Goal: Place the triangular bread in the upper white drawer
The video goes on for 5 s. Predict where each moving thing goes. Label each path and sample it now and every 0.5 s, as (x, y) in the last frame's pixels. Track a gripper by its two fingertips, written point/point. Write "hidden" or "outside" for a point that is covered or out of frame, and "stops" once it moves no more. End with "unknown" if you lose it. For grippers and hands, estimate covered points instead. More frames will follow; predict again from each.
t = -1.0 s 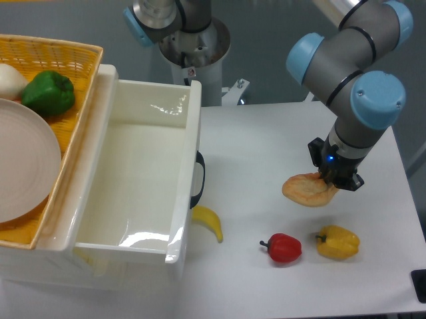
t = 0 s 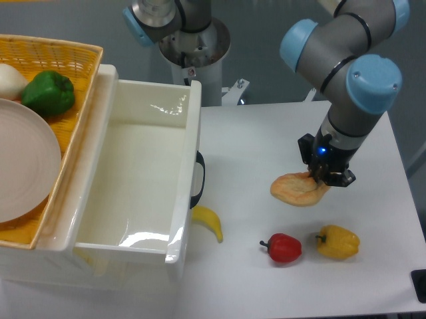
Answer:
triangular golden bread: (300, 189) (272, 181) (249, 175) (199, 166) (143, 169) (128, 174) (136, 187) (160, 211) (165, 209) stops
gripper: (315, 179)/(315, 179) (287, 170)/(287, 170) (262, 164)/(262, 164) (215, 156)/(215, 156) (153, 159)/(153, 159) (140, 164)/(140, 164) (153, 172)/(130, 157) (168, 171)/(127, 147) (181, 169)/(140, 148) (243, 157)/(198, 142) (308, 148)/(263, 134)

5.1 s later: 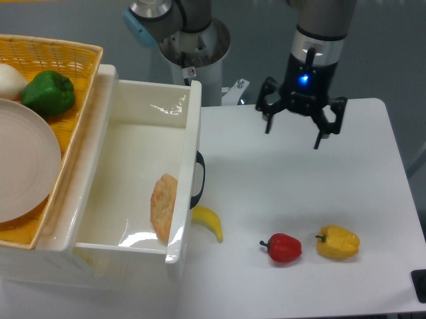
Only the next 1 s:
gripper: (313, 146)/(269, 132) (332, 145)/(293, 128) (334, 165)/(300, 143)

